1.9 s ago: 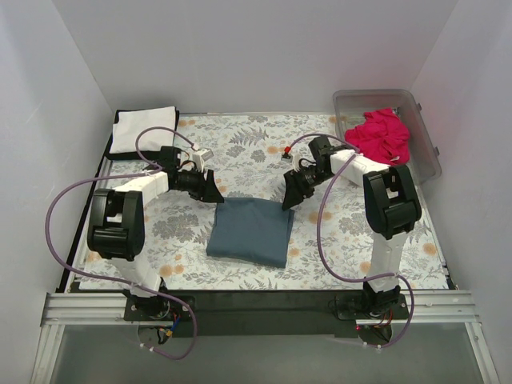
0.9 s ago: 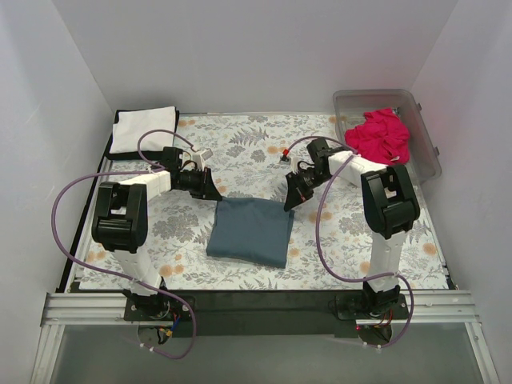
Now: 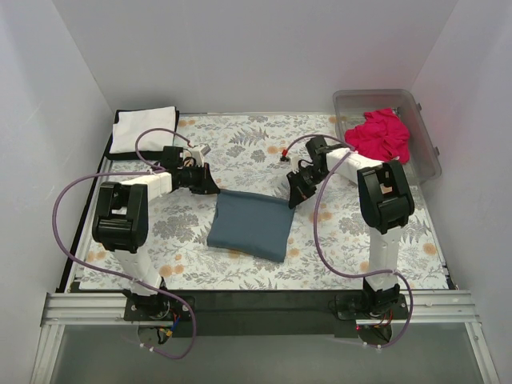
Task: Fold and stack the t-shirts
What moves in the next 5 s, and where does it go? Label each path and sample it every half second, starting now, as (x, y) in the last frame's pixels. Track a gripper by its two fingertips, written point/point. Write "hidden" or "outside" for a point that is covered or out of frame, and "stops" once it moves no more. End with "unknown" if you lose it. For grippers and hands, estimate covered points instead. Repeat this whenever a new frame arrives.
folded blue-gray t-shirt: (251, 225) (253, 218) (253, 218) (253, 218) (252, 218) (249, 217) stops
robot's left gripper: (218, 190)/(219, 191) (210, 183)/(218, 183) (215, 200)/(222, 199) (219, 208)/(225, 207) (218, 209)/(220, 208) (216, 209)/(218, 209) (217, 209)/(218, 209) (212, 210)/(213, 210) (209, 197)/(217, 196) (234, 229)/(241, 224) (228, 232)/(236, 223)
robot's right gripper: (290, 206)/(290, 206) (287, 192)/(294, 188) (289, 219)/(295, 217) (287, 222)/(292, 222) (290, 222)/(290, 222) (284, 218)/(288, 218) (281, 222)/(282, 222) (286, 216)/(286, 216) (282, 210)/(293, 205) (258, 235)/(264, 233) (265, 234)/(272, 236)

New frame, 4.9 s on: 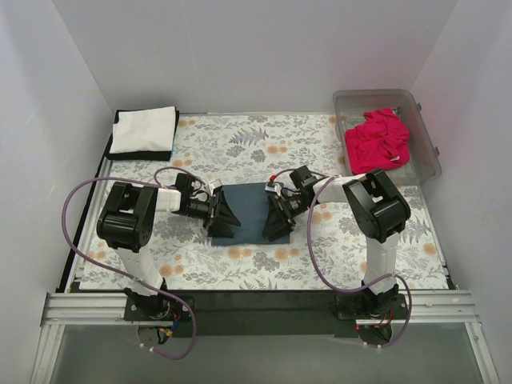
robot's left gripper: (232, 235)/(240, 224) (233, 222)/(239, 222) (224, 243)/(232, 230) (224, 198)/(228, 194) (230, 190)/(235, 183) (206, 164)/(218, 155) (173, 163)/(189, 154) (160, 188)/(171, 172) (164, 195)/(174, 178) (178, 212)/(185, 195) (198, 221)/(208, 200)
robot's right gripper: (262, 235)/(269, 239) (254, 221)/(260, 218) (239, 228)/(247, 233) (246, 189)/(249, 191) (267, 185)/(273, 192) (269, 158)/(281, 158) (226, 219)/(233, 195) (223, 246)/(225, 230) (222, 245)/(222, 235) (221, 228)/(221, 228) (220, 219)/(220, 219)

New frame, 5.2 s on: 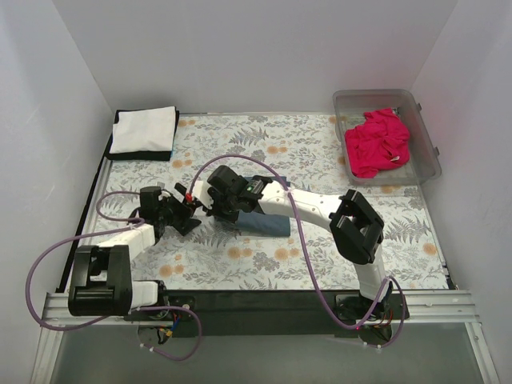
folded blue-gray t-shirt: (253, 206) (249, 208) (247, 208) (246, 208) (246, 208) (240, 202) (227, 169) (206, 148) (189, 130) (182, 120) (175, 112)
robot's left gripper: (201, 221)/(211, 200) (214, 215)/(225, 195) (217, 205)/(226, 189) (219, 204)/(224, 195) (220, 201)/(225, 193) (217, 181)/(219, 180) (206, 148)/(209, 147) (176, 118)/(179, 117) (172, 108)/(174, 108) (165, 91)/(168, 91) (164, 89)/(167, 89)
robot's right gripper: (220, 219)/(220, 219) (216, 219)/(216, 219) (213, 214)/(213, 214) (213, 215)/(213, 215) (213, 215)/(213, 215) (220, 218)/(230, 195) (273, 191)/(289, 170) (278, 199)/(292, 179) stops

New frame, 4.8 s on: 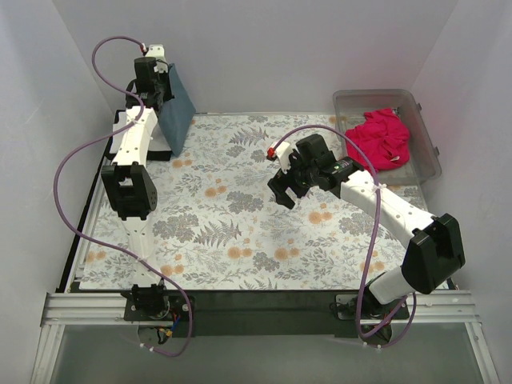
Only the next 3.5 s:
folded blue-gray t-shirt: (175, 112) (175, 112) (166, 114) (157, 116) (149, 118) (145, 125) stops
robot's left gripper: (165, 89)/(167, 89) (164, 88)/(167, 88) (161, 83)/(164, 83) (138, 92)/(141, 92) (125, 100)/(128, 100) (107, 108)/(118, 108) (90, 94)/(112, 94) (140, 121)/(167, 121)
robot's right gripper: (277, 201)/(291, 180) (277, 202)/(291, 182) (276, 204)/(290, 184) (275, 206)/(288, 186) (273, 205)/(287, 186) (273, 207)/(287, 188) (273, 206)/(287, 188) (312, 185)/(332, 171)

